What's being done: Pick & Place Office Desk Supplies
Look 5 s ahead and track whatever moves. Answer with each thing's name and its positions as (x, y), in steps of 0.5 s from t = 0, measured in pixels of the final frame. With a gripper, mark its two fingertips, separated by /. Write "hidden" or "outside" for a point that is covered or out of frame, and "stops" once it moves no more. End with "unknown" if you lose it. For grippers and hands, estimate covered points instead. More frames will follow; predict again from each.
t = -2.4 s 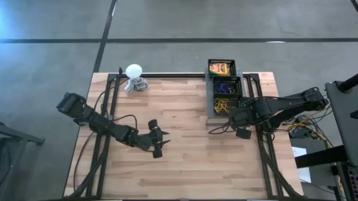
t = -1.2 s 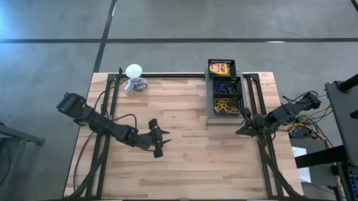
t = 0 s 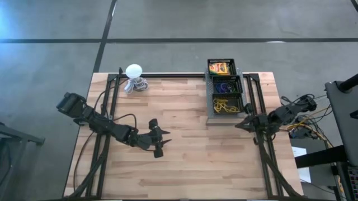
robot's right gripper: (235, 127)/(235, 127) (238, 122)/(238, 122) (233, 128)/(233, 128) (232, 130)/(232, 130) (230, 124)/(230, 124) (223, 147)/(223, 147) (215, 145)/(217, 142) (206, 130)/(212, 127) (203, 123)/(209, 120) (205, 119)/(207, 118) (205, 119)/(206, 119)

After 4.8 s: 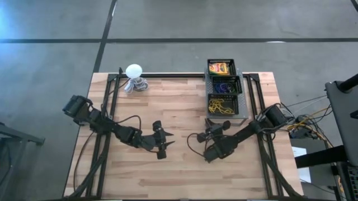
gray perforated metal stand: (225, 95) (220, 96) (216, 95) (214, 95) stops
black plastic basket: (222, 68) (215, 69) (210, 68) stops
black plastic basket: (227, 86) (220, 87) (216, 86) stops
black plastic basket: (223, 105) (218, 106) (214, 105) (211, 104) stops
yellow crayon box: (219, 68) (212, 69) (207, 69) stops
colored rubber bands: (224, 88) (218, 89) (214, 88) stops
yellow cord: (220, 107) (215, 108) (211, 107) (209, 106) stops
robot's right gripper: (205, 119)/(206, 119) (202, 120)/(202, 120) (198, 120)/(199, 120) (194, 120)/(196, 119) (189, 124)/(194, 121) (199, 139)/(201, 133) (214, 142)/(214, 141) (225, 129)/(225, 129) (228, 125)/(228, 125) (227, 121)/(227, 121) (225, 119)/(225, 119)

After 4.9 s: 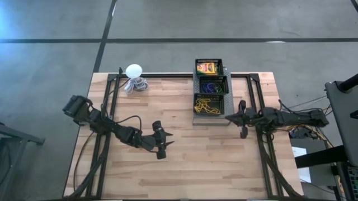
robot's left gripper: (173, 135)/(174, 141) (173, 135)/(174, 141) (173, 135)/(174, 141) (173, 134)/(174, 140) (173, 134)/(174, 140) (174, 134)/(176, 140) (170, 138)/(171, 144) (154, 130)/(155, 136) (146, 115)/(147, 121) (142, 119)/(142, 126) (142, 119)/(141, 125)

